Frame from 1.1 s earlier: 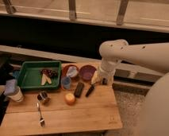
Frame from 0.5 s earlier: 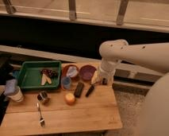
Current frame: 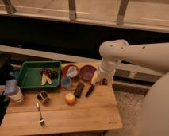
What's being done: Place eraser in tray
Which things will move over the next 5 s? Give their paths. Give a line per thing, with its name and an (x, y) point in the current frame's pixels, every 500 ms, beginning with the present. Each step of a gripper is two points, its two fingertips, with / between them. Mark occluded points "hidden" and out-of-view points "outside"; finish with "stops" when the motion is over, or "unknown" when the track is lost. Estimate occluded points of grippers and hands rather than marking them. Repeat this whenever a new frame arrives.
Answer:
robot gripper: (92, 84)/(110, 85) (92, 84)/(110, 85) (92, 84)/(110, 85) (79, 81)/(97, 80) (71, 79)/(89, 76) (72, 81)/(89, 79) (74, 86)/(90, 85) (76, 84)/(91, 85) (75, 84)/(90, 85) (74, 86)/(89, 87) (73, 87)/(88, 88)

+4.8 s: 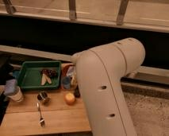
black rectangular eraser: (79, 90) (79, 90) (79, 90) (80, 90) (79, 84) (75, 74) (69, 69) (62, 67) (55, 67) (46, 68) (44, 71)
robot gripper: (73, 87)/(88, 87) (73, 88)/(88, 89) (75, 89)/(86, 90) (77, 89)/(84, 90) (76, 82)/(83, 83) (71, 71)/(79, 72) (65, 65)/(72, 65) (58, 62)/(66, 63) (50, 62)/(58, 63) (41, 63)/(49, 64) (39, 67)/(47, 68)

